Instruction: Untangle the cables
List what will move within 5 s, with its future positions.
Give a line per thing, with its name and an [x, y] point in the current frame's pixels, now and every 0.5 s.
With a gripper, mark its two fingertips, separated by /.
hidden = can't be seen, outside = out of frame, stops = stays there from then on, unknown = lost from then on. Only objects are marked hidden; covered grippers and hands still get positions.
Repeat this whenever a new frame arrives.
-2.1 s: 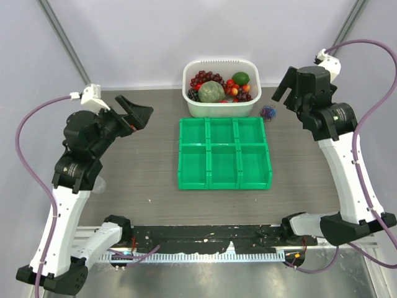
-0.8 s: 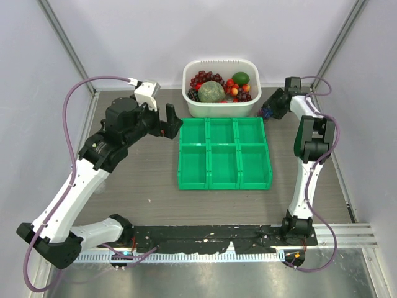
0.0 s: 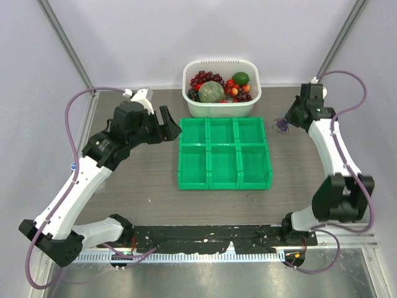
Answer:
long blue cable: [282, 125] [186, 149] hidden hidden [164, 179] [164, 179] [163, 180] [162, 179] [156, 177] [148, 177] [148, 167]
brown cable: [280, 126] [189, 152] hidden hidden [166, 181] [166, 181] [166, 181] [165, 182] [157, 180] [148, 180] [147, 174]
orange cable: [282, 126] [187, 152] hidden hidden [164, 181] [164, 181] [164, 181] [162, 181] [156, 180] [149, 179] [150, 171]
coiled blue cable: [283, 125] [188, 150] hidden hidden [165, 179] [165, 179] [165, 180] [164, 180] [157, 178] [148, 177] [149, 168]
purple cable: [282, 127] [191, 154] hidden hidden [167, 181] [167, 181] [167, 181] [166, 182] [158, 179] [149, 179] [150, 170]
robot's left gripper: [162, 132]/[181, 129] [130, 159]/[143, 150] [118, 182]/[133, 171] [132, 190]/[146, 180] [143, 187]/[151, 180] [152, 179]/[160, 174] [154, 178]/[161, 175] [157, 177]/[158, 177] [154, 171]/[154, 171] [145, 168]/[145, 168] [144, 158]/[144, 158]
robot's right gripper: [286, 120]/[287, 120] [191, 147]/[192, 147] [158, 181]/[160, 180] [156, 185]/[166, 180] [169, 171]/[172, 170] [166, 176]/[169, 175] [166, 182]/[168, 181] [163, 182]/[165, 182] [159, 183]/[166, 181] [160, 182]/[168, 181] [152, 172]/[162, 169]

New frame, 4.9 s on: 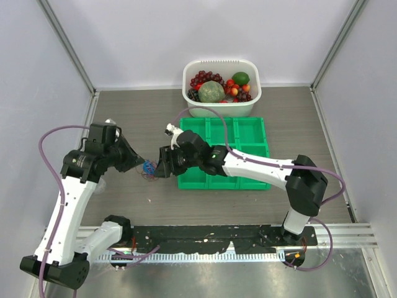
long blue cable: [148, 168] [146, 166] [135, 124] [126, 135] [137, 130] [139, 124] [140, 113] [119, 87] [102, 95] [136, 107] [166, 104]
brown cable: [147, 173] [149, 176] [149, 171] [150, 172] [150, 172] [150, 172] [152, 176] [156, 185] stops
orange cable: [150, 171] [153, 169] [153, 165] [143, 189] [169, 191] [157, 168] [155, 171] [166, 178] [171, 179] stops
coiled blue cable: [149, 168] [149, 167] [151, 158] [139, 186] [167, 189] [158, 163] hidden [174, 179] stops
purple cable: [150, 170] [151, 169] [153, 164] [142, 189] [169, 191] [159, 166] [156, 168] [169, 179] [174, 181] stops
robot's left gripper: [143, 160]/[143, 160] [150, 152]/[150, 152] [125, 100]/[125, 100] [109, 90]/[109, 90] [123, 100]/[123, 100] [129, 100]/[129, 100] [134, 95]/[134, 95] [83, 47]/[83, 47] [71, 38]/[71, 38] [113, 53]/[113, 53] [155, 58]/[155, 58]
robot's right gripper: [154, 175]/[164, 172] [144, 161]/[149, 160] [148, 172]/[157, 170] [153, 175]/[163, 172] [156, 181]/[163, 173] [153, 166]/[165, 158] [143, 163]/[153, 156] [158, 168]/[165, 164] [158, 172]/[170, 165] [167, 155]/[180, 147] [211, 132]/[226, 128]

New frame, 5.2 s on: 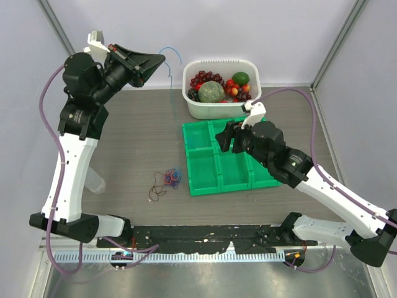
long blue cable: [172, 99] [190, 103] [193, 112] [196, 121] [198, 135] [198, 141] stops
brown cable: [158, 188] [158, 188] [158, 188] [158, 188] [158, 188] [158, 188] [158, 188] [158, 188] [158, 188] [144, 168] [123, 153]
robot's left gripper: [164, 56]/[164, 56] [184, 60]/[184, 60] [186, 52]/[186, 52] [194, 80]/[194, 80] [197, 130]/[197, 130] [196, 139]/[196, 139] [187, 140]/[199, 136] [150, 180]/[161, 174] [151, 183]/[157, 181] [146, 166]/[146, 166] [114, 136]/[114, 136]
robot's right gripper: [217, 135]/[232, 132] [227, 138]/[243, 135] [230, 138]/[246, 136] [232, 140]/[247, 138] [234, 141]/[250, 139] [235, 143]/[251, 141] [232, 150]/[246, 148] [194, 169]/[206, 163] [200, 169]/[212, 163] [208, 168]/[220, 163] [200, 167]/[212, 162]

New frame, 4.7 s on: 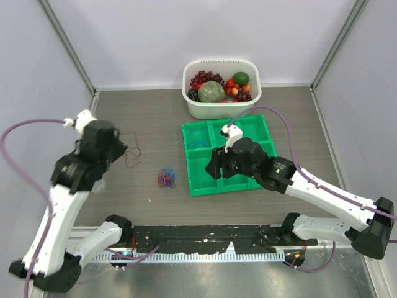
brown cable: [131, 150] [137, 148] [160, 140] [164, 137] [173, 131] [188, 134] [199, 147] [199, 168] [199, 175] stops
robot's left gripper: [122, 143]/[122, 143] [135, 128]/[135, 128] [152, 124]/[152, 124] [154, 119]/[154, 119] [158, 102]/[158, 102] [182, 117]/[182, 117] [195, 124]/[195, 124] [196, 144]/[196, 144] [196, 167]/[197, 166] [177, 161]/[193, 154] [159, 178]/[165, 174]
robot's right gripper: [206, 169]/[218, 164] [181, 156]/[192, 149] [170, 150]/[180, 144] [174, 146]/[175, 146] [191, 156]/[192, 156] [202, 158]/[214, 154] [222, 152]/[236, 148] [228, 150]/[243, 147] [229, 150]/[243, 147] [219, 156]/[232, 153] [186, 162]/[198, 158]

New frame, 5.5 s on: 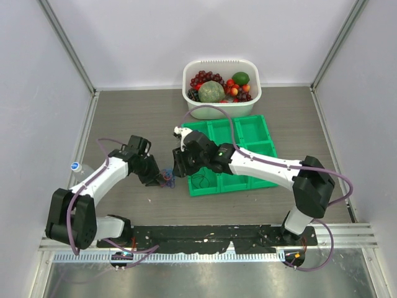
orange cable: [164, 179] [164, 179] [164, 179] [163, 178] [160, 173] [156, 185] [155, 188] [155, 187] [153, 180] [150, 173] [126, 130]
coiled blue cable: [167, 176] [167, 176] [167, 176] [167, 177] [164, 178] [162, 179] [161, 179] [161, 179] [162, 179] [162, 179] [154, 169]
robot's left gripper: [160, 184]/[164, 181] [154, 185]/[164, 177] [149, 195]/[157, 187] [147, 194]/[155, 186] [139, 177]/[146, 170] [135, 166]/[144, 161] [140, 187]/[150, 175] [148, 202]/[155, 192] [152, 192]/[153, 191] [147, 179]/[147, 179] [123, 126]/[123, 126]
robot's right gripper: [174, 173]/[180, 170] [164, 173]/[169, 171] [162, 177]/[165, 176] [163, 176]/[164, 176] [157, 162]/[157, 162] [146, 144]/[146, 144] [163, 158]/[164, 158] [167, 158]/[167, 158] [167, 160]/[169, 159] [155, 182]/[164, 177] [161, 179]/[164, 178]

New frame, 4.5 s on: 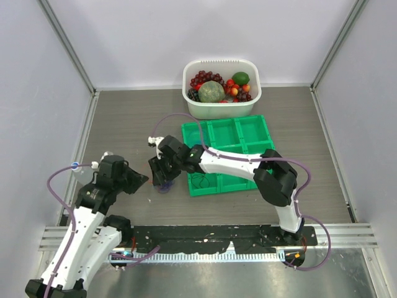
orange cable: [150, 172] [124, 126] [66, 42] [106, 68] [145, 104] [156, 102] [159, 98] [167, 109] [174, 120] [185, 130] [235, 150]
coiled blue cable: [162, 179] [153, 168] [155, 165] [162, 163] stops
robot's left gripper: [146, 178]/[146, 178] [118, 119]/[118, 119] [41, 47]/[41, 47] [99, 63]/[99, 63] [136, 92]/[136, 92] [149, 93]/[149, 93] [152, 92]/[152, 92] [154, 91]/[154, 91] [137, 94]/[137, 94] [166, 104]/[166, 104] [225, 159]/[225, 159]
robot's right gripper: [155, 183]/[164, 177] [161, 179]/[164, 178] [159, 177]/[162, 175] [153, 156]/[166, 149] [178, 127]/[190, 122] [177, 123]/[188, 124] [172, 122]/[181, 126] [173, 127]/[174, 127] [204, 161]/[204, 161] [218, 162]/[218, 162] [246, 136]/[246, 136]

